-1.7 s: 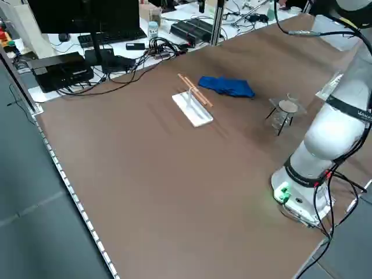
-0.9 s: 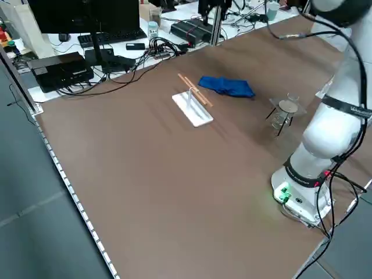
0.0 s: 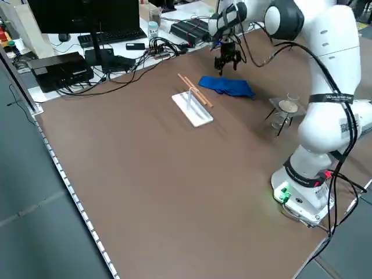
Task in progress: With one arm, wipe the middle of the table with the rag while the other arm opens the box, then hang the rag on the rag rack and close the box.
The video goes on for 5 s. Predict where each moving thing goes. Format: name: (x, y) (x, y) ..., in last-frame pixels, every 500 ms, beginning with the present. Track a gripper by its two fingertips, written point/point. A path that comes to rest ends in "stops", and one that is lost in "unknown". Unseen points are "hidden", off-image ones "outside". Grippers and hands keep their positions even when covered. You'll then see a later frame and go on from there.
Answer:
blue rag: (227, 87) (233, 87) (239, 87) (249, 84) (265, 75) (268, 71) (263, 69) (254, 70) (244, 70) stops
black two-finger gripper: (221, 75)/(235, 70) (227, 77)/(237, 73) (233, 78)/(239, 76) (244, 76)/(247, 75) (262, 68)/(264, 67) (262, 64)/(264, 62) (255, 63)/(258, 62) (248, 64)/(250, 63) (240, 66)/(242, 65) (238, 66)/(240, 65) (236, 66)/(238, 65)

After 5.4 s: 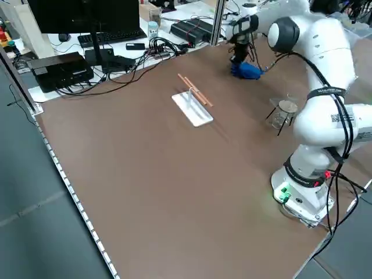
blue rag: (246, 71) (226, 73) (205, 75) (189, 77) (187, 80) (186, 83) (187, 83) stops
translucent plastic box: (341, 30) (340, 31) (338, 31) (337, 32) hidden hidden hidden hidden hidden hidden (334, 32)
black two-finger gripper: (234, 66)/(237, 65) (216, 64)/(219, 63) (199, 63)/(201, 62) (184, 62)/(187, 61) (185, 66)/(188, 66) (186, 71)/(189, 70) (185, 72)/(192, 70) (184, 72)/(195, 69) (184, 67)/(198, 63) (187, 41)/(202, 37) (191, 21)/(207, 17)

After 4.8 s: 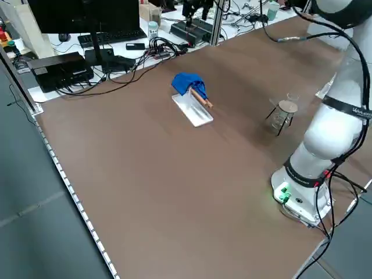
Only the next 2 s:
black two-finger gripper: (188, 26)/(204, 21) (195, 14)/(212, 10) (199, 8)/(217, 4) outside outside

